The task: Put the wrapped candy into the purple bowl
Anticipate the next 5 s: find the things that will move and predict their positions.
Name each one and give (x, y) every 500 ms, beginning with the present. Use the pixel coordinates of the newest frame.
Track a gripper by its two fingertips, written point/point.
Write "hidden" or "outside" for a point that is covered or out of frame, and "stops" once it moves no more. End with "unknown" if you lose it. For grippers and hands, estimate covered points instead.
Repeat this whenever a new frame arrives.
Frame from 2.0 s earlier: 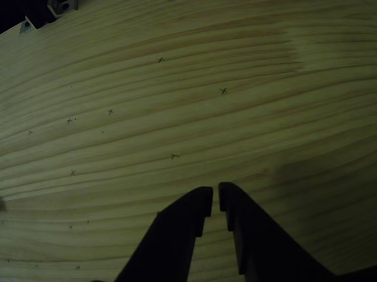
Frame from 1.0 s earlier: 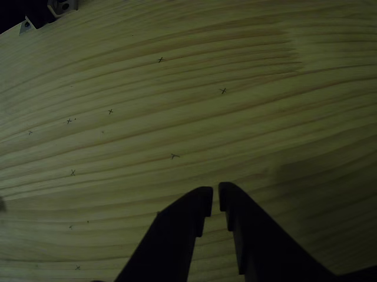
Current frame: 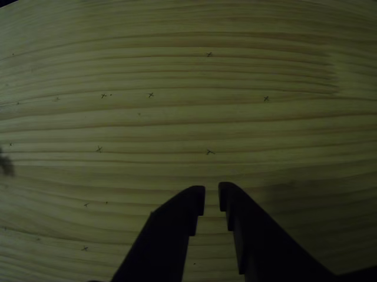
White Rabbit wrapped candy: hidden hidden hidden (104, 165) (154, 182) (176, 196) (166, 191) (169, 177) (183, 179) (177, 186) (197, 190)
black two-finger gripper: (201, 187)/(223, 183) (204, 187)/(223, 184) (206, 188)/(223, 184) (203, 188)/(223, 184) (189, 187)/(223, 184) (158, 185)/(223, 184) (143, 184)/(223, 183) (142, 184)/(223, 183) (142, 184)/(223, 183) (150, 184)/(223, 183) (178, 185)/(223, 183)

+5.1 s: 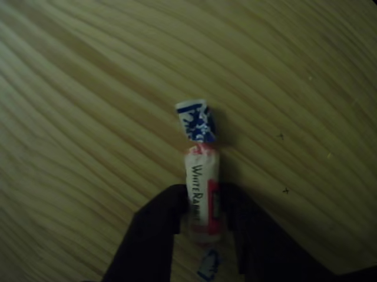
White Rabbit wrapped candy: (202, 190) (202, 191) (203, 192) (203, 191) (203, 190) (203, 191) (203, 191) (196, 190) (157, 194) (88, 200) hidden
black two-finger gripper: (184, 185)/(223, 183) (184, 185)/(223, 184) (184, 186)/(223, 184) (184, 186)/(223, 184) (184, 186)/(223, 183) (184, 186)/(223, 183) (184, 186)/(223, 184) (155, 185)/(223, 184) (197, 187)/(223, 184) (209, 188)/(223, 183) (209, 188)/(223, 184)

